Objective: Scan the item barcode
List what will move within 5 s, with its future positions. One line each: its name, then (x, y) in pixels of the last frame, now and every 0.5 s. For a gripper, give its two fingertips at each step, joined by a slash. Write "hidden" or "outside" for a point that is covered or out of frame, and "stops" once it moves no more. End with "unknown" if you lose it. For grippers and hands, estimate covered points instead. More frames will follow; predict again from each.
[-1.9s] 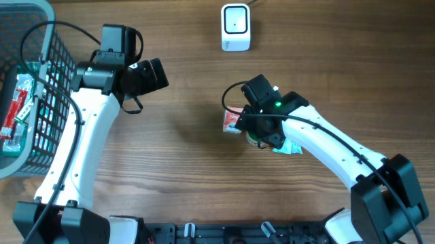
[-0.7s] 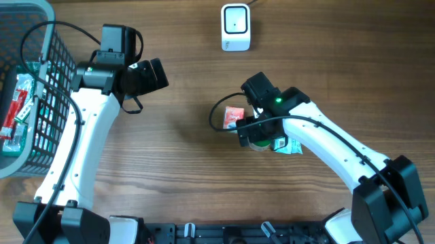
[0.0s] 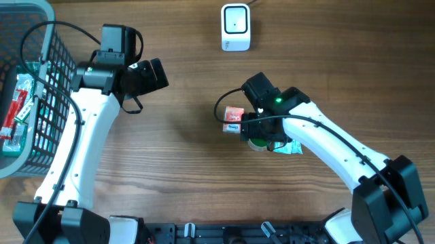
jar with green lid: (259, 140) (259, 140) (259, 140) (259, 140) (259, 140) (260, 140) hidden (333, 127) (333, 129) (334, 132) (334, 134)
robot's right gripper: (247, 134)/(274, 135) (246, 134)/(276, 135) (245, 134)/(273, 135) (246, 137)/(273, 136) (247, 138)/(273, 136) (249, 140)/(272, 138) (253, 122)/(276, 120) (309, 110)/(333, 117) (323, 124)/(346, 133) (316, 127)/(348, 138) (322, 98)/(328, 100)

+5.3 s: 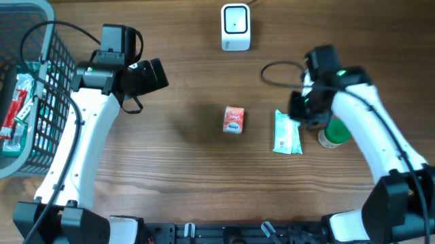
light teal wipes packet: (288, 132) (288, 131) (287, 129) (286, 127) (282, 121) stops
small red tissue pack: (234, 120) (234, 120) (234, 120) (234, 120) (234, 120) (233, 120) (233, 120) (237, 117) (255, 110) (260, 117) (258, 121)
robot's right gripper: (293, 119)/(296, 119) (284, 132)/(286, 133) (276, 117)/(279, 118) (287, 131)/(296, 133) (284, 130)/(290, 132) (269, 107)/(280, 110) (237, 112)/(248, 113) (237, 119)/(237, 120) (265, 110)/(266, 110) (264, 117)/(267, 118) (253, 101)/(279, 102)

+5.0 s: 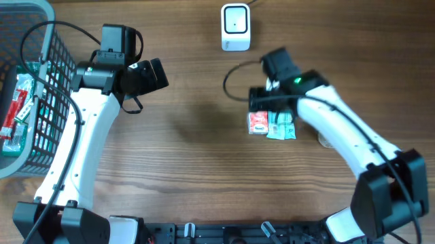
long red sachet: (14, 114) (14, 114) (14, 114) (14, 114) (14, 114) (14, 114) (13, 116) (12, 117) (16, 116) (22, 115) (22, 114)
robot's left gripper: (126, 88)/(160, 76) (126, 88)/(160, 76) (126, 88)/(160, 76) (129, 71)/(163, 59) (8, 21)/outside outside outside/(24, 89) (6, 104)/(38, 96) (20, 108)/(41, 101) (16, 104)/(42, 93) (26, 101)/(55, 95)
robot's right gripper: (253, 101)/(279, 102) (317, 74)/(351, 84) (320, 71)/(354, 82) stops

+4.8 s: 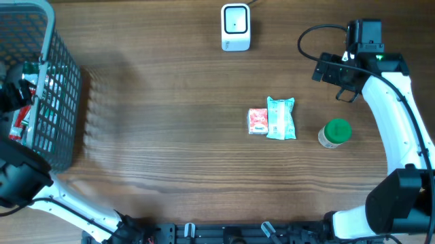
slim green and white pack: (30, 113) (30, 113) (30, 113) hidden hidden hidden hidden (35, 98) stops
robot's left gripper: (15, 101)/(43, 92) (28, 105)/(58, 100) (24, 110)/(55, 106) (26, 118)/(58, 114) (37, 119)/(44, 117) (38, 114)/(40, 114) (19, 98)/(21, 97) (3, 94)/(6, 93) (31, 116)/(33, 115) (15, 122)/(48, 109) (17, 122)/(51, 112)

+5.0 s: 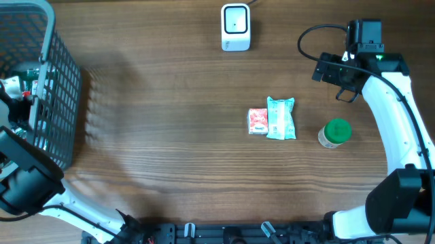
slim green and white pack: (35, 98) (35, 98) (33, 94) hidden hidden (99, 118) (101, 143) (101, 149) stops
green bag of gloves: (26, 114) (26, 114) (26, 111) (16, 104) (15, 106) (26, 117) (26, 118) (26, 118) (26, 117) (27, 115) (27, 114)
long red sachet: (26, 116) hidden (29, 108) (16, 78) (27, 74) (58, 102) stops
robot's left gripper: (17, 122)/(51, 112) (23, 124)/(56, 116) (38, 115)/(40, 114) (17, 94)/(20, 93) outside outside/(19, 38) outside outside/(19, 98) (26, 115)/(55, 103) (30, 111)/(60, 102) (38, 107)/(53, 103)

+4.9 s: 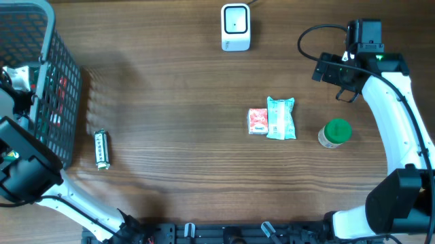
green bag of gloves: (27, 114) (28, 112) (29, 111) (29, 112) (29, 111) (28, 112) (28, 111) (28, 110) (28, 111) (6, 102) (76, 108)
long red sachet: (58, 102) (52, 101) (46, 101) (47, 104) (46, 102) (46, 101) (47, 100) hidden (48, 105) hidden hidden
robot's left gripper: (33, 108)/(59, 102) (45, 104)/(45, 104) (41, 103)/(41, 103) (34, 105)/(45, 99) (39, 107)/(53, 100) (36, 108)/(49, 101) (31, 107)/(52, 97) (33, 107)/(55, 98) (39, 102)/(39, 102) outside outside

